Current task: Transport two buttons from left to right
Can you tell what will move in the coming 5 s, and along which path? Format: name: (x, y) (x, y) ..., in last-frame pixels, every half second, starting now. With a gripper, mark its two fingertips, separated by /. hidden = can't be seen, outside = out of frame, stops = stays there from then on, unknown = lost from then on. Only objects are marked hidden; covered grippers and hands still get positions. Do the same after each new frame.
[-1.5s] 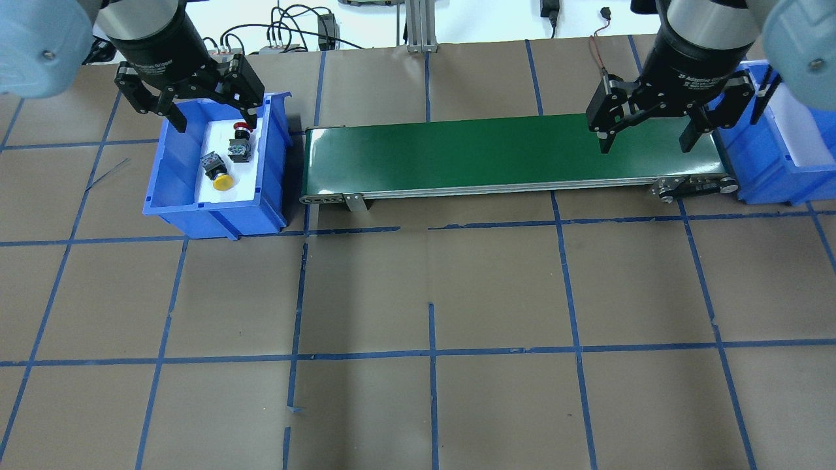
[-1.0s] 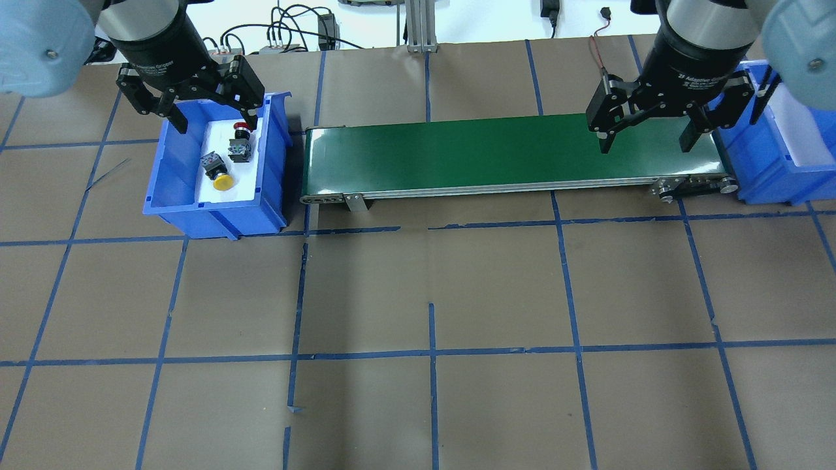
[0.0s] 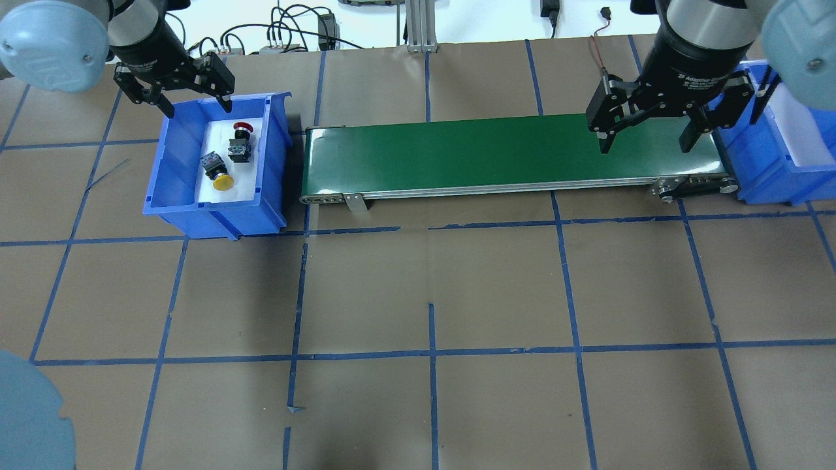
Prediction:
robot's left gripper: (175, 114)/(228, 108) (192, 118)/(239, 113) (209, 123)/(252, 120) (222, 129)/(253, 127) (230, 134)/(258, 133) (232, 136)/(260, 134) (228, 134)/(256, 132) (229, 134)/(257, 133) (231, 137)/(257, 136) (235, 133)/(249, 133) (215, 114)/(230, 114)

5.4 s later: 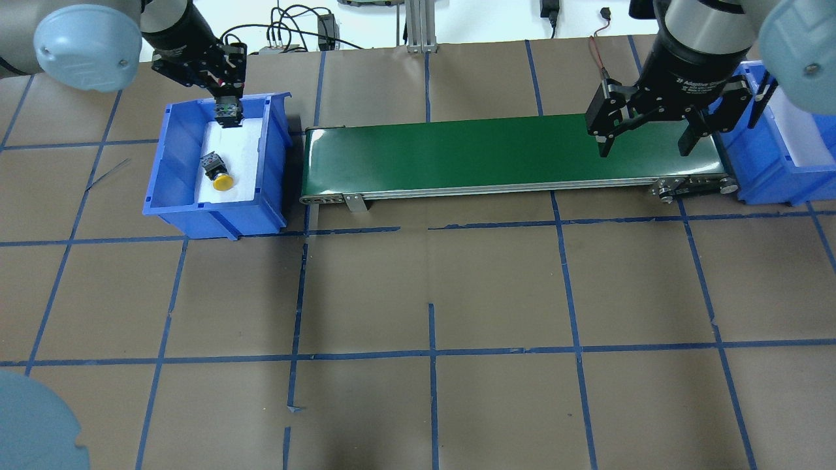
red push button: (229, 106) (292, 112) (339, 120) (353, 136) (363, 140) (370, 141) (377, 140) (385, 140) (392, 140) (399, 140) (405, 140)
robot's left gripper: (216, 96)/(233, 95) (288, 96)/(306, 94) (334, 112)/(349, 111) (345, 130)/(361, 129) (316, 112)/(359, 108) (220, 71)/(268, 68) (172, 69)/(221, 67) (187, 75)/(234, 70) (168, 96)/(217, 89) (159, 117)/(209, 101) (175, 131)/(218, 111)

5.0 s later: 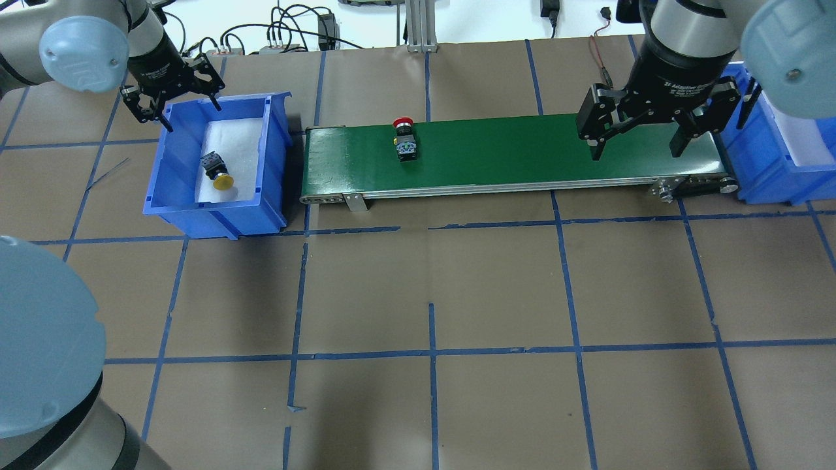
red push button: (405, 140) (414, 139) (423, 138) (429, 137) (437, 137) (445, 137) (452, 137) (460, 136) (466, 136) (474, 136) (482, 136)
yellow push button: (217, 171) (217, 171) (217, 171) (217, 171) (217, 171) (221, 171) (222, 168) (208, 151) (194, 132) (236, 105) (289, 111)
robot's left gripper: (175, 131)/(218, 111) (191, 151)/(229, 133) (198, 165)/(235, 148) (201, 177)/(237, 161) (205, 181)/(241, 165) (211, 181)/(243, 167) (222, 182)/(237, 175) (209, 166)/(225, 159) (194, 139)/(211, 132) (236, 114)/(254, 106) (289, 125)/(306, 117)
robot's right gripper: (598, 155)/(671, 152) (598, 155)/(671, 152) (597, 157)/(670, 154) (597, 162)/(669, 159) (597, 163)/(669, 160) (596, 164)/(668, 161) (596, 164)/(667, 162) (587, 150)/(655, 147) (554, 127)/(611, 125) (519, 129)/(569, 124) (496, 146)/(543, 139)

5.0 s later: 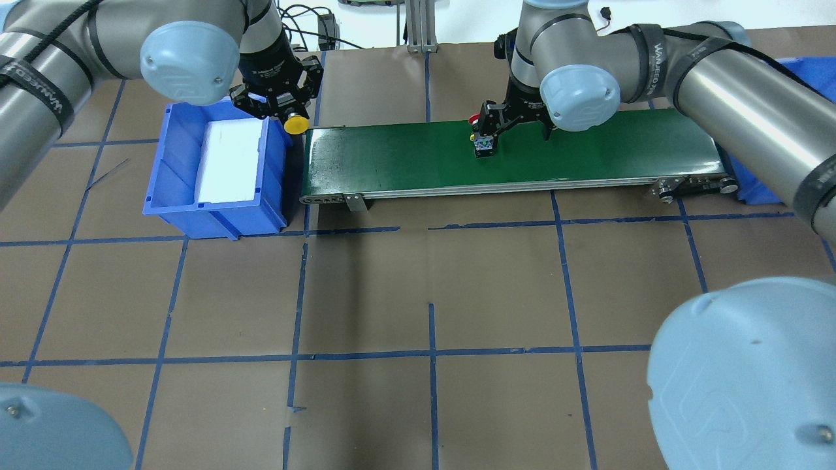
red push button: (482, 136) (491, 135) (499, 134) (506, 134) (515, 133) (594, 124) (719, 109) (817, 102) (812, 108) (806, 114) (792, 125)
yellow push button: (290, 111) (328, 126) (338, 132) (344, 137) (351, 140) (358, 140) (367, 139) (373, 138) (380, 138) (388, 137) (394, 137)
robot's left gripper: (289, 125)/(307, 118) (320, 137)/(337, 130) (333, 139)/(348, 133) (337, 143)/(352, 137) (322, 142)/(361, 127) (295, 122)/(341, 106) (227, 97)/(283, 84) (225, 96)/(283, 81) (192, 96)/(255, 83) (185, 112)/(248, 100) (186, 91)/(247, 78)
robot's right gripper: (496, 146)/(543, 139) (491, 143)/(537, 136) (489, 138)/(534, 131) (489, 140)/(529, 135) (507, 141)/(526, 138) (587, 130)/(606, 125) (715, 115)/(734, 108) (819, 109)/outside outside (811, 119)/(829, 113) (791, 133)/(807, 127)

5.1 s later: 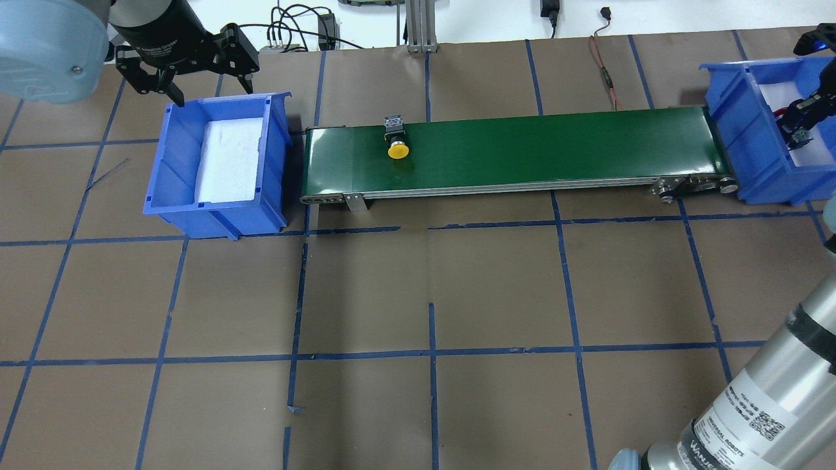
yellow push button: (396, 137) (403, 137) (410, 136) (416, 136) (423, 136) (431, 136) (438, 135) (445, 135) (451, 134) (457, 134) (465, 133)
robot's left gripper: (186, 99)/(248, 86) (169, 119)/(235, 107) (159, 152)/(227, 142) (156, 152)/(225, 142) (146, 156)/(218, 150) (140, 160)/(213, 155) stops
robot's right gripper: (788, 134)/(805, 128) (785, 136)/(808, 128) (788, 126)/(827, 113) (790, 97)/(830, 82) (661, 74)/(694, 51) (591, 75)/(626, 52) (555, 77)/(594, 60) (540, 87)/(580, 72) (512, 95)/(552, 82) (483, 111)/(526, 102) (470, 120)/(515, 114)

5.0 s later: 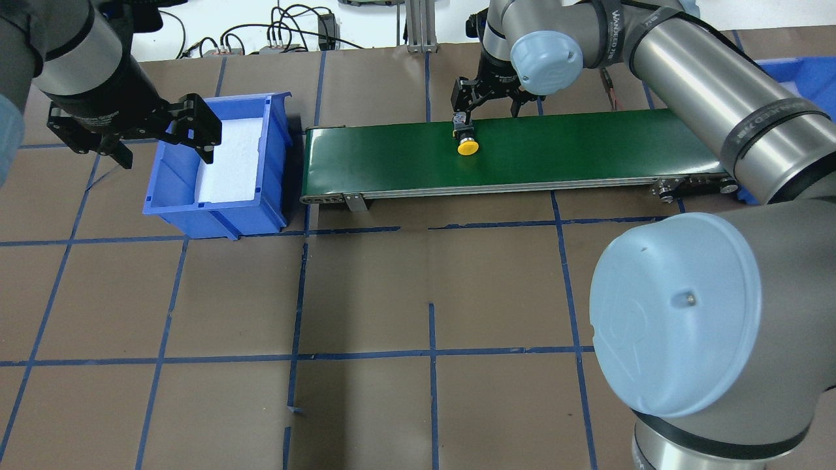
yellow push button: (465, 133) (472, 133) (479, 132) (485, 132) (497, 130) (563, 116) (654, 101) (728, 94) (801, 87) (812, 89) (788, 95)
robot's right gripper: (470, 120)/(515, 114) (469, 121)/(513, 114) (468, 121)/(511, 114) (468, 121)/(508, 114) (483, 126)/(502, 121) (549, 111)/(567, 105) (665, 93)/(683, 85) (788, 86)/(805, 75) (818, 77)/(834, 65) (785, 80)/(799, 69) (767, 87)/(781, 77)

